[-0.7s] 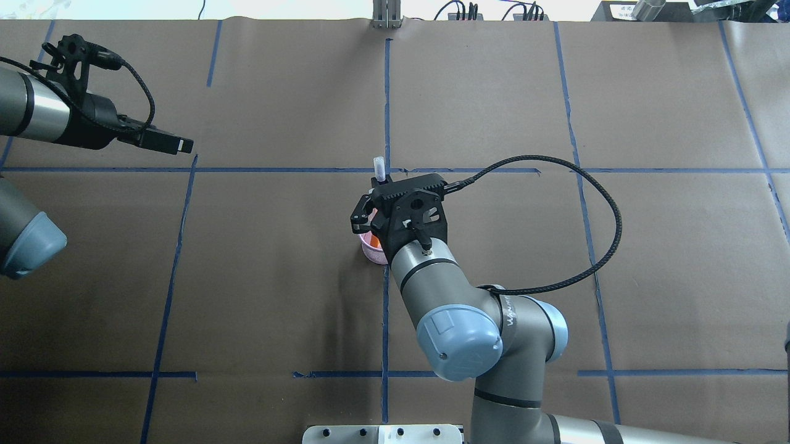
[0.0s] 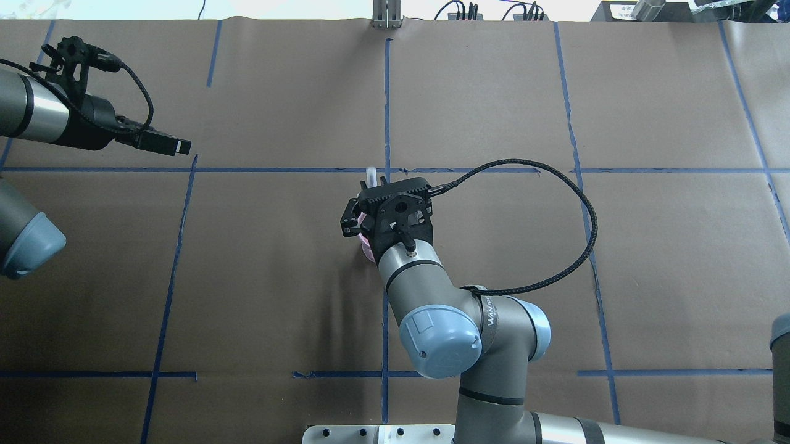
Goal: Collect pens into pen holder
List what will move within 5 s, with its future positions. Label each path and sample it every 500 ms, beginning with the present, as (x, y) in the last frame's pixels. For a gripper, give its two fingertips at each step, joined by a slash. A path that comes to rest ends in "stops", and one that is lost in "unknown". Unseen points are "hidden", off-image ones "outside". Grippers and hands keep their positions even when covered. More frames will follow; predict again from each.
purple highlighter pen: (373, 199) (371, 213) (370, 227) (369, 238) stops
robot's left gripper: (152, 133)/(188, 148) (151, 133)/(187, 147) (130, 120)/(167, 137) (51, 115)/(92, 135) outside outside outside outside outside stops
robot's right gripper: (364, 185)/(380, 181) (341, 192)/(392, 178) (373, 166)/(424, 147) (501, 126)/(548, 113) (655, 116)/(701, 100) (769, 149)/outside outside outside outside outside outside

